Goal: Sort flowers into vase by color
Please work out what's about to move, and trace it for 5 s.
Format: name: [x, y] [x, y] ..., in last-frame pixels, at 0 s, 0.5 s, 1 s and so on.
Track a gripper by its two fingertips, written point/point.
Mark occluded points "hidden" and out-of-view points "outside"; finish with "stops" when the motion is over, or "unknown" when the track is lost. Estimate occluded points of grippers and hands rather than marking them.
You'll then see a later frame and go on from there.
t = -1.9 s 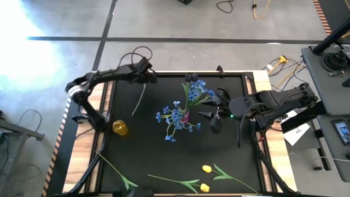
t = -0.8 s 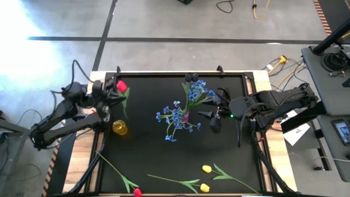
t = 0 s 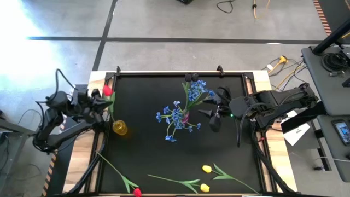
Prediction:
red tulip: [111, 102] [113, 107] [107, 115] [124, 109] [129, 107] stops
red tulip: [124, 179] [124, 179] [124, 179] [124, 179] [124, 179] [124, 179] [124, 179] [124, 179] [124, 179] [124, 179] [127, 166]
left gripper: [113, 102]/[112, 103] [114, 108]/[113, 110] [107, 118]/[106, 120] [99, 104]/[100, 109] [107, 111]/[105, 118] [117, 124]/[111, 133] [128, 137]/[118, 149] [131, 156]/[121, 166] [133, 176]/[122, 183] [130, 181]/[125, 185] [131, 168]/[129, 170]
right gripper: [202, 101]/[198, 111] [202, 99]/[197, 109] [201, 95]/[196, 105] [200, 94]/[195, 104] [200, 93]/[196, 102] [201, 91]/[196, 100] [201, 89]/[197, 98] stops

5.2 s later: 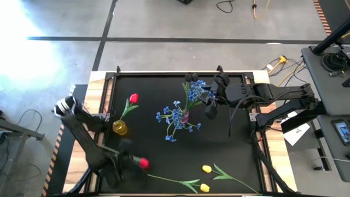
red tulip: [129, 158] [120, 113] [118, 107] [116, 100] [116, 97] [117, 99] [117, 109] [125, 114] [128, 119] stops
left gripper: [133, 158]/[132, 160] [125, 112]/[125, 114] [123, 106]/[123, 108] [120, 100]/[121, 103] [119, 97]/[120, 100] [121, 99]/[121, 101] [117, 108]/[117, 111] [110, 104]/[114, 116] [124, 145]/[119, 156] [146, 174]/[136, 184] [171, 186]/[161, 194]
right gripper: [201, 88]/[197, 97] [200, 90]/[196, 100] [200, 91]/[196, 101] [199, 92]/[196, 102] [199, 92]/[196, 103] [199, 92]/[196, 103] [200, 94]/[197, 105] [202, 99]/[199, 109] [204, 109]/[202, 120] [210, 130]/[211, 141] [217, 156]/[220, 166]

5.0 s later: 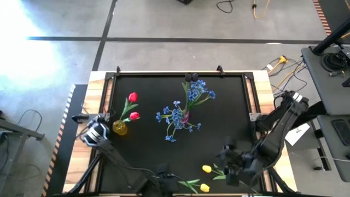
yellow tulip: [185, 183] [185, 183] [183, 182] [175, 172] [152, 145] [116, 118] [115, 115] [114, 111] [114, 111] [115, 115] [118, 116]
left gripper: [171, 186]/[161, 194] [189, 181]/[184, 189] [187, 182]/[185, 184] [182, 171]/[181, 174] [156, 145]/[156, 148] [123, 117]/[122, 119] [120, 113]/[119, 116] [116, 110]/[116, 113] [114, 110]/[113, 112] [114, 115]/[113, 117] [113, 112]/[112, 116]
right gripper: [217, 156]/[220, 166] [223, 169]/[225, 178] [228, 172]/[230, 182] [227, 171]/[229, 181] [202, 151]/[197, 161] [185, 134]/[179, 142] [185, 127]/[180, 136] [186, 120]/[181, 130] [189, 123]/[185, 134] [197, 139]/[195, 150] [204, 151]/[202, 160]

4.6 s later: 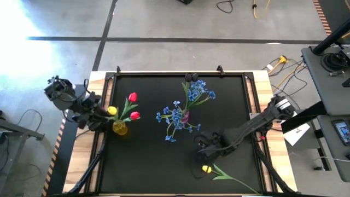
yellow tulip: [115, 115] [119, 116] [123, 116] stops
yellow tulip: [225, 176] [225, 176] [225, 176] [210, 171] [175, 156] [152, 138] [148, 126] [148, 126] [134, 117] [115, 107] [108, 105]
left gripper: [114, 116]/[113, 118] [112, 111]/[111, 115] [111, 106]/[110, 112] [110, 103]/[108, 109] [112, 103]/[109, 110] [127, 117]/[124, 127] [142, 121]/[140, 134] [150, 120]/[149, 129] [136, 117]/[136, 119] [119, 107]/[118, 109] [113, 105]/[112, 107]
right gripper: [199, 142]/[197, 154] [205, 154]/[203, 162] [210, 165]/[209, 170] [200, 165]/[199, 168] [169, 149]/[168, 152] [153, 131]/[153, 133] [149, 120]/[149, 123] [149, 121]/[149, 123] [147, 115]/[145, 125] [145, 112]/[142, 126] [145, 113]/[142, 126]

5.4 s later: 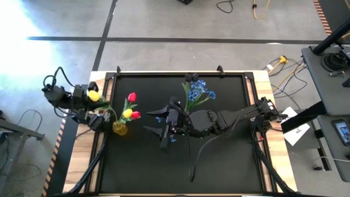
yellow tulip: [102, 104] [100, 100] [107, 106] [102, 110] [99, 113] [101, 110] [102, 112] [106, 108] [109, 104] stops
left gripper: [108, 103]/[108, 106] [104, 100]/[104, 102] [112, 106]/[111, 108] [106, 111]/[106, 114] [102, 114]/[101, 117] [99, 107]/[98, 115] [98, 113]/[93, 121] [106, 119]/[97, 135] [114, 126]/[101, 149] [125, 135]/[115, 158] [132, 140]/[125, 165]
right gripper: [145, 113]/[143, 126] [145, 112]/[142, 125] [145, 112]/[143, 125] [155, 107]/[152, 121] [163, 104]/[160, 118] [162, 107]/[159, 120] [165, 112]/[160, 125] [167, 130]/[162, 145] [170, 148]/[163, 165] [174, 156]/[171, 162] [192, 140]/[192, 143]

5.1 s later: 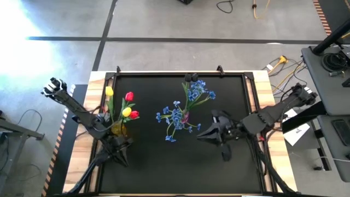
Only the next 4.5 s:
left gripper: [133, 141]/[127, 166] [135, 140]/[130, 166] [138, 139]/[133, 165] [132, 134]/[128, 157] [129, 132]/[126, 153] [128, 130]/[125, 152] [127, 129]/[125, 150] stops
right gripper: [197, 136]/[197, 138] [214, 126]/[214, 129] [230, 117]/[231, 119] [246, 116]/[247, 119] [237, 125]/[238, 127] [233, 128]/[234, 130] [229, 131]/[230, 133] [225, 135]/[226, 136] [236, 137]/[237, 139] [236, 136]/[237, 138]

